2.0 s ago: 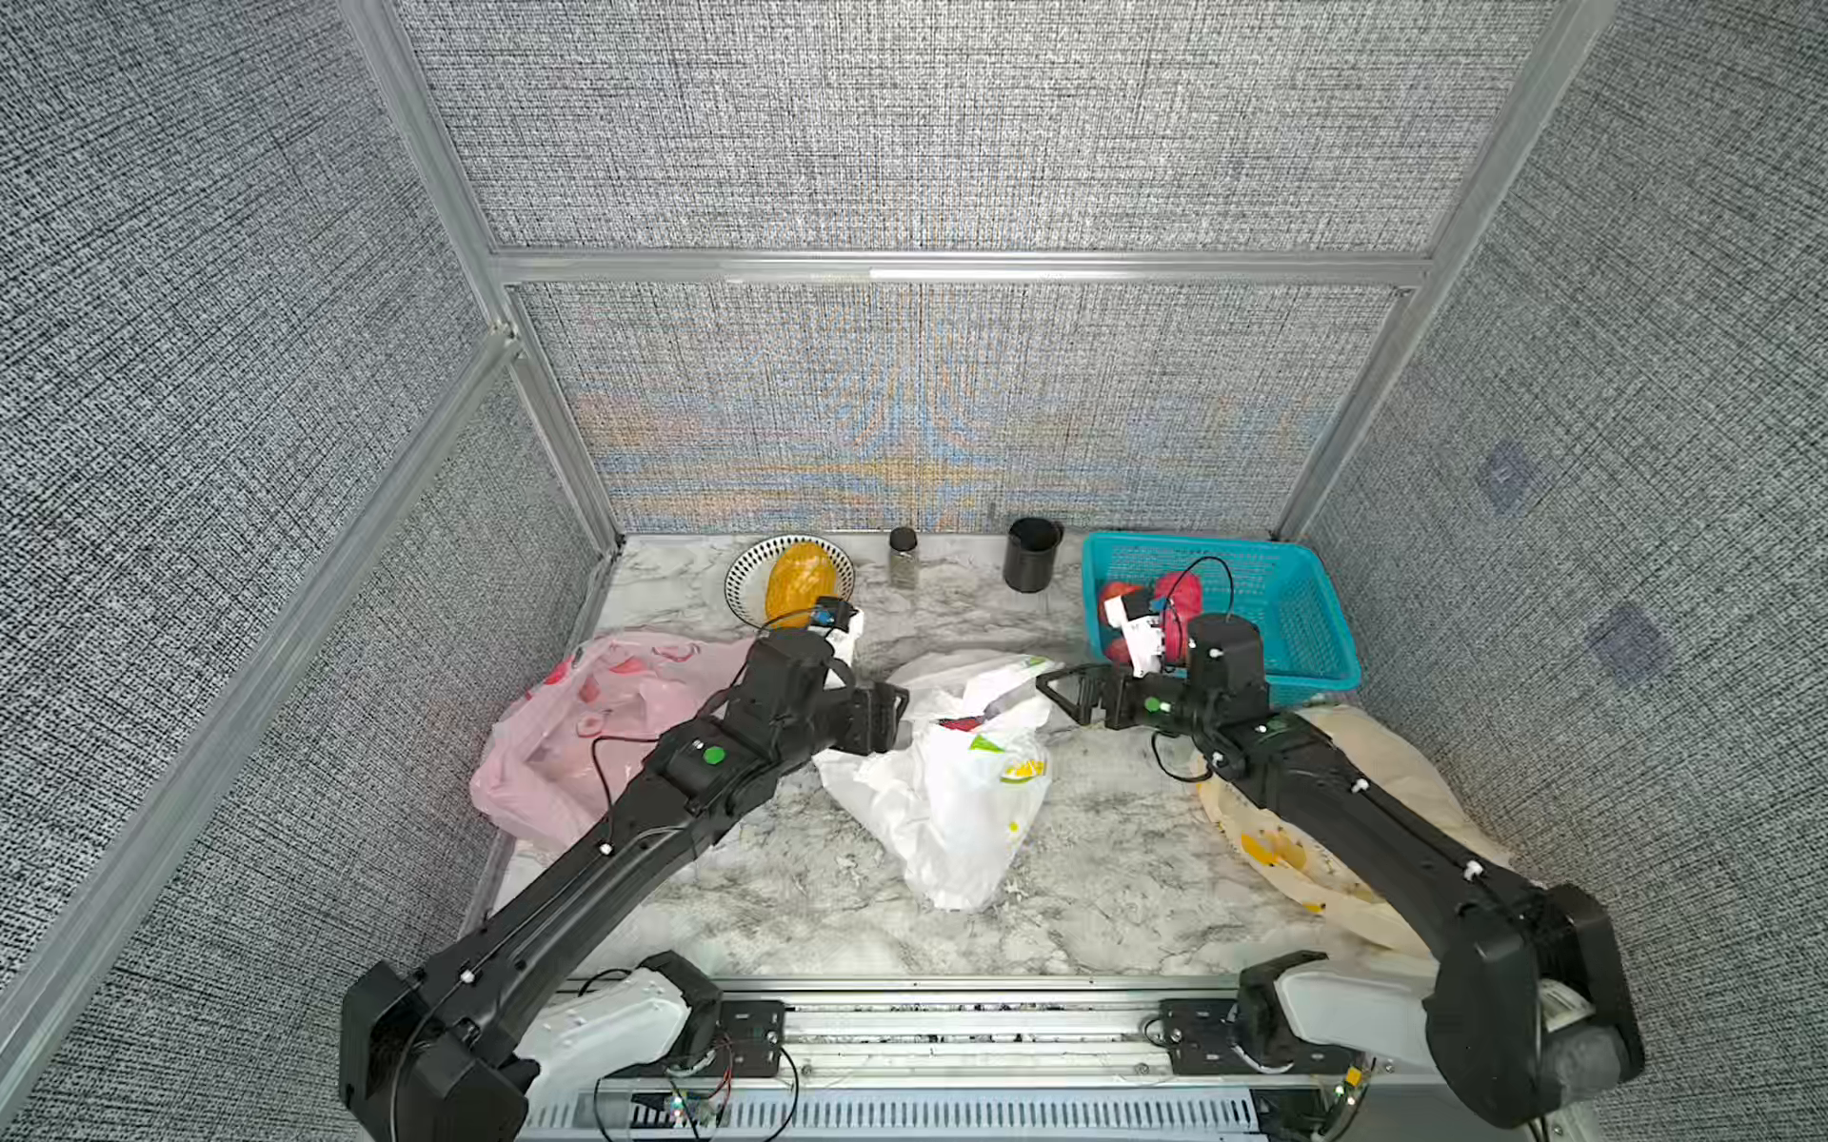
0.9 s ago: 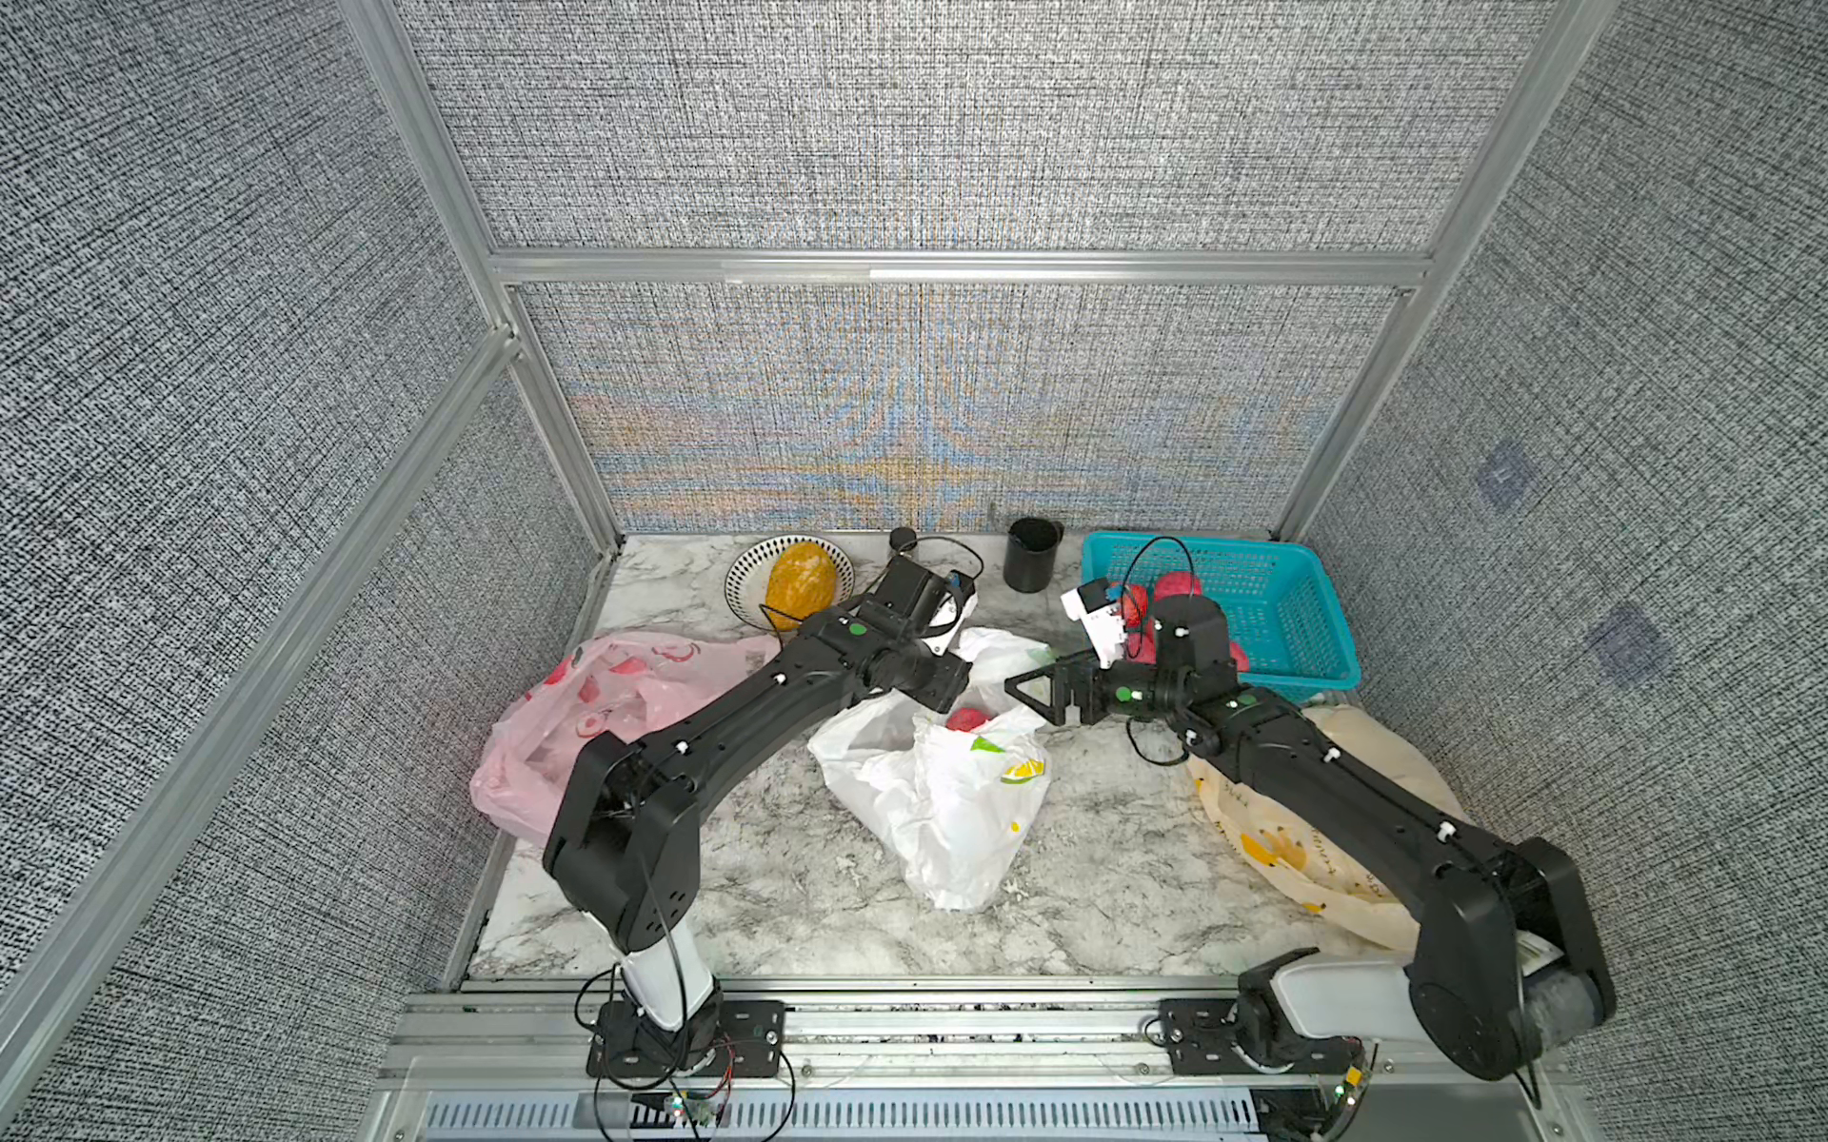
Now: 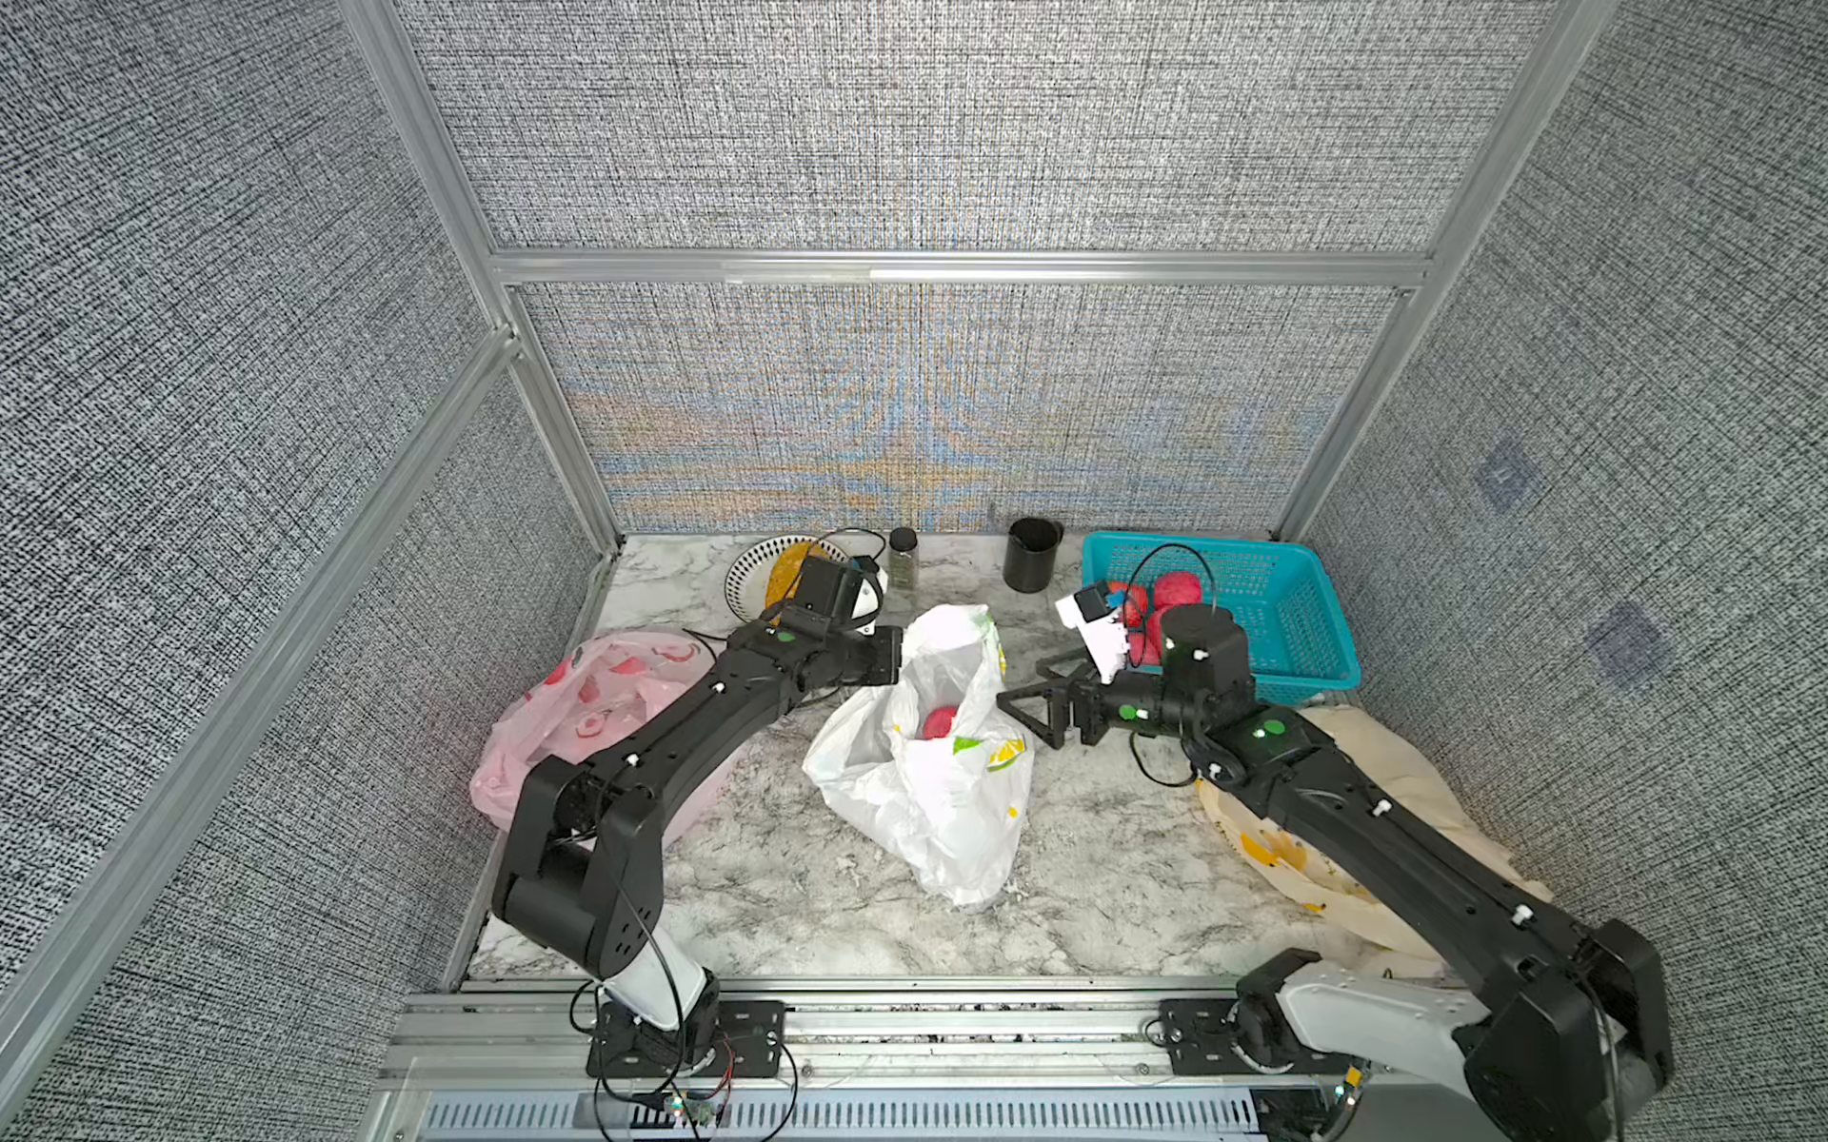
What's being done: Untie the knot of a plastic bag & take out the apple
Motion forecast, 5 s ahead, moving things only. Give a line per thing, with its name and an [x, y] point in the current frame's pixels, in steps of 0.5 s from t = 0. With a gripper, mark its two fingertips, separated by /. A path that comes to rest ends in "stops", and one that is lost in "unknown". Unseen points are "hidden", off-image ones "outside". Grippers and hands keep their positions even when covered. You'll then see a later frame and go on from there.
white plastic bag: [934, 757] [931, 757] [938, 764] [945, 771] [957, 765] [963, 768] stops
red apple: hidden hidden hidden [960, 782] [963, 779] [960, 779] [960, 783] [961, 784] [972, 747] [1061, 655] [1168, 614]
red apple: [945, 728] hidden hidden [905, 751] [914, 737] stops
robot's left gripper: [898, 658]/[899, 658] [895, 653]/[897, 652] [830, 672]/[831, 672] [828, 698]/[829, 697] [850, 693]/[852, 692] [868, 693]/[871, 692] [871, 715]/[874, 714] stops
robot's right gripper: [997, 698]/[1034, 668] [873, 755]/[910, 703] [978, 824]/[979, 823] [1048, 829]/[1049, 829] [1026, 801]/[1067, 794] [955, 767]/[1007, 743] [929, 789]/[981, 763] [938, 794]/[976, 775] [938, 770]/[972, 751] [1062, 630]/[1103, 627] [1153, 618]/[1194, 627]

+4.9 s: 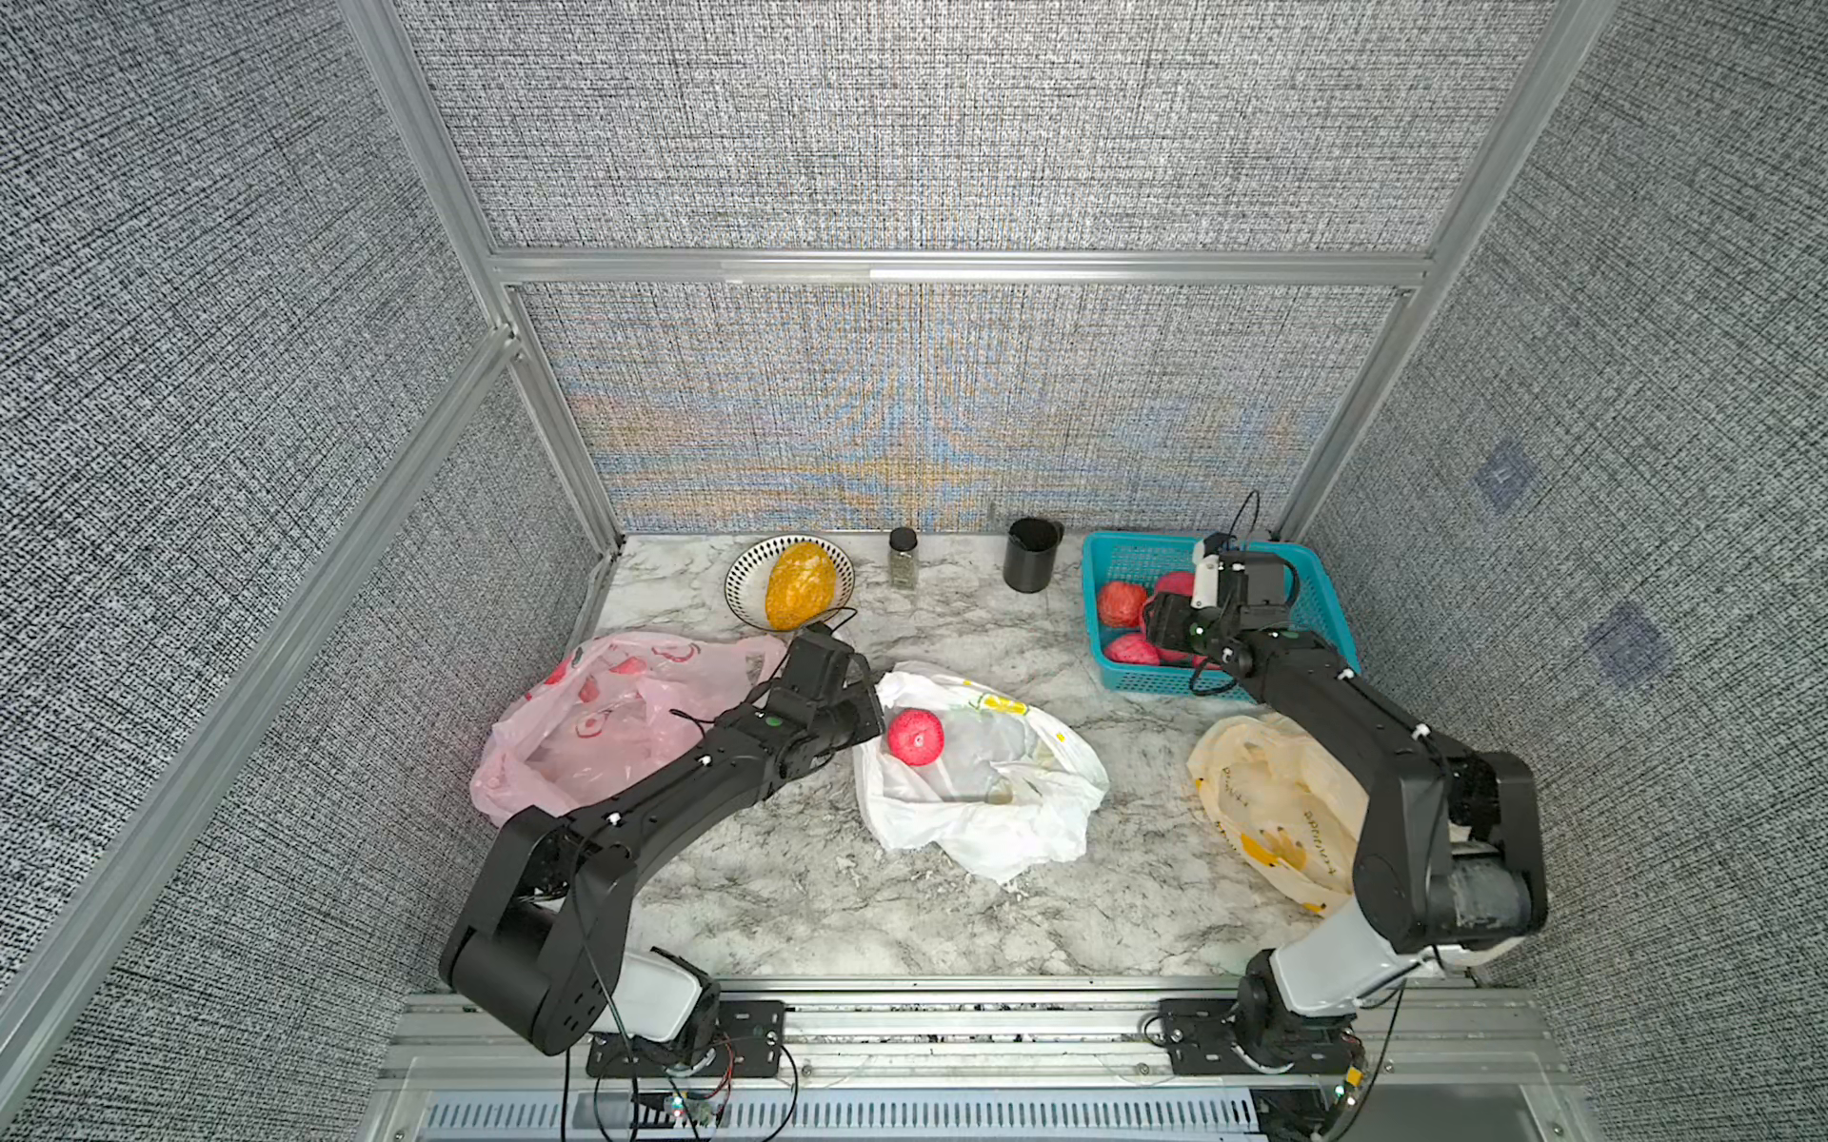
red apple: [1168, 614] [1166, 613] [1163, 611] [1176, 613] [1194, 615] [1208, 617] [1208, 617] [1208, 617] [1208, 617] [1208, 617] hidden
red apple: [914, 737] [915, 737] [917, 737] [914, 737] [911, 739] [909, 739] [910, 738] [911, 737] [927, 750] [952, 738] [1049, 662]
red apple: [1177, 597] hidden hidden hidden hidden [1254, 608] [1254, 608] [1254, 608] [1254, 608] [1254, 608] hidden
robot's right gripper: [1146, 611]/[1189, 619] [1144, 625]/[1192, 636] [1140, 603]/[1201, 614] [1024, 648]/[1079, 633] [918, 761]/[960, 732] [895, 740]/[944, 714] [884, 748]/[931, 721] [890, 744]/[926, 724] [905, 753]/[938, 729] [932, 770]/[955, 742] [1038, 611]/[1072, 601]

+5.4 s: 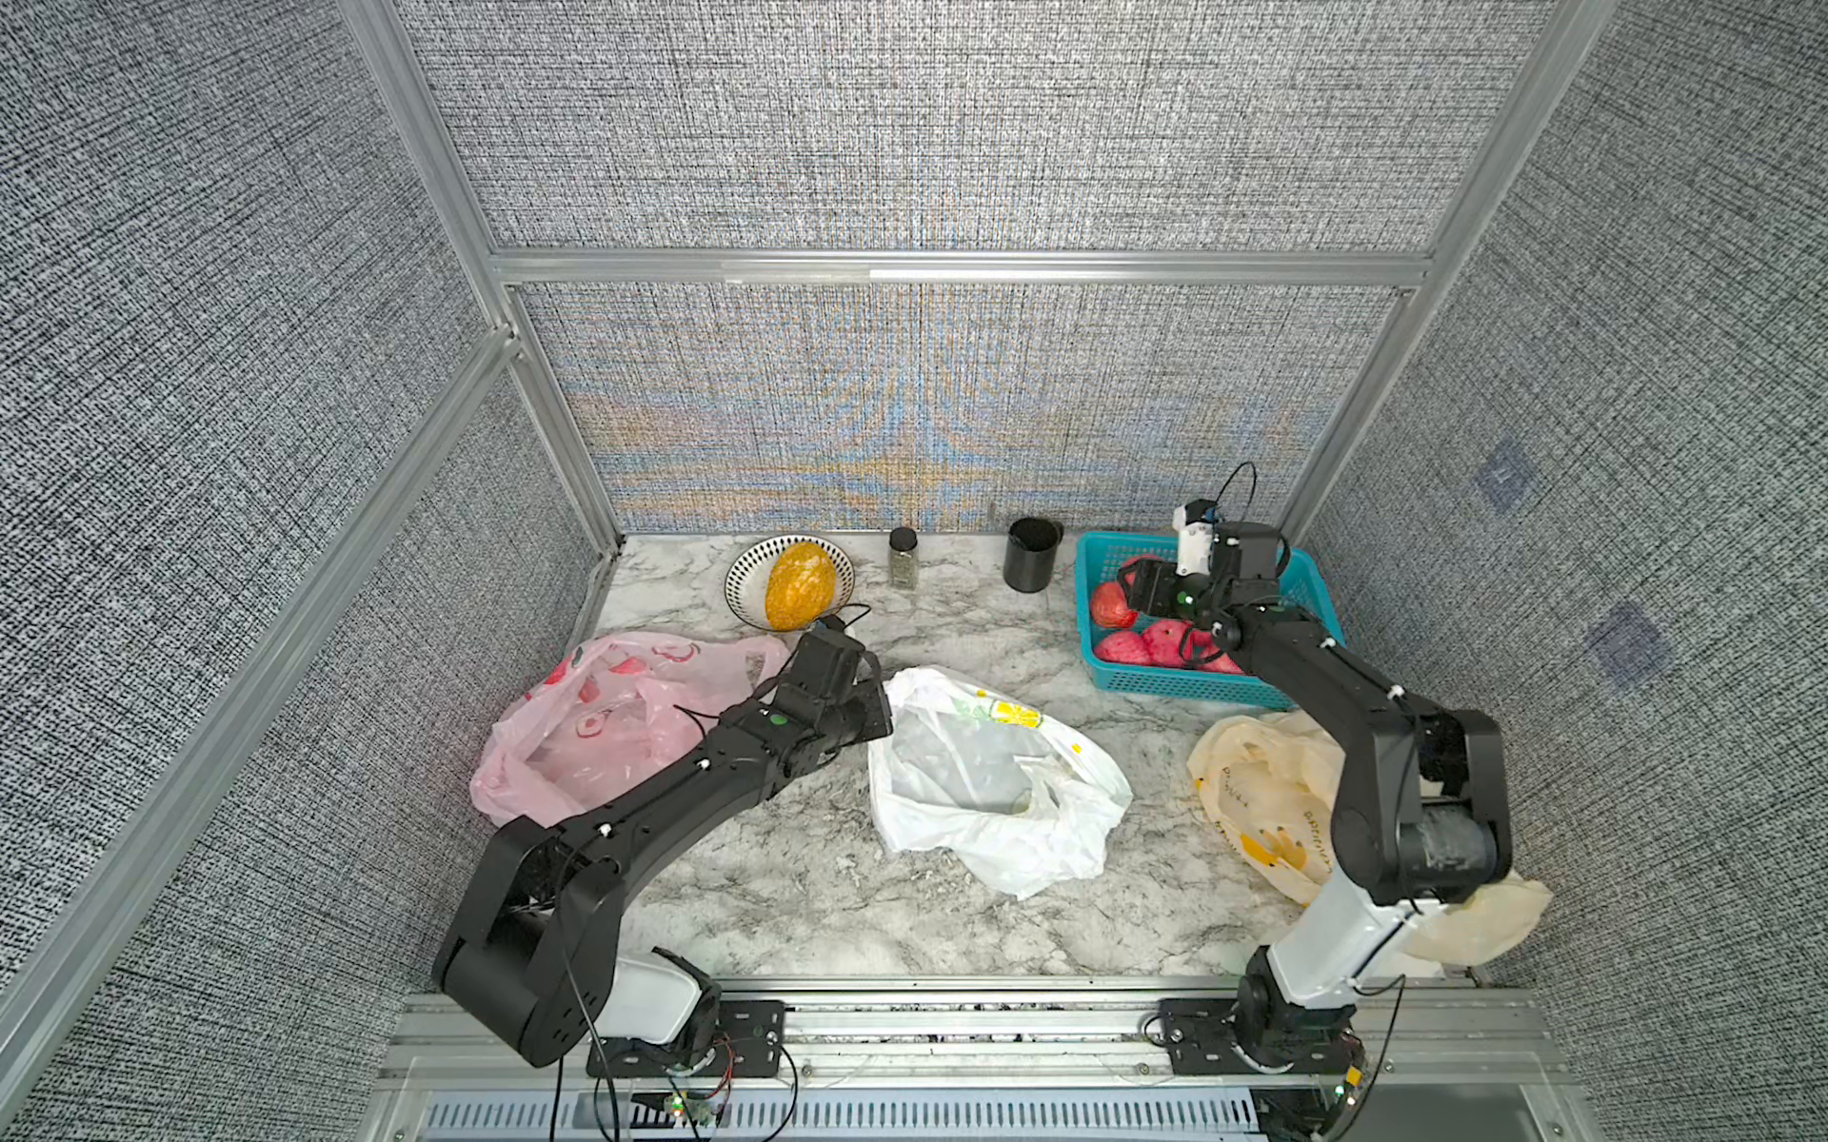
white plastic bag: [991, 779] [995, 778] [998, 773] [975, 752] [928, 738] [895, 741] [877, 740] [874, 736] [870, 732] stops
robot's left gripper: [877, 707]/[884, 705] [877, 705]/[892, 702] [870, 705]/[903, 698] [828, 659]/[900, 653] [752, 642]/[833, 644] [693, 681]/[771, 681] [670, 694]/[745, 690] [679, 697]/[753, 695] [679, 669]/[751, 667] stops
robot's right gripper: [1120, 573]/[1164, 578] [1130, 593]/[1177, 601] [1129, 582]/[1186, 590] [1118, 588]/[1179, 592] [1154, 666]/[1220, 676] [1181, 665]/[1251, 675] [1173, 694]/[1243, 700] stops

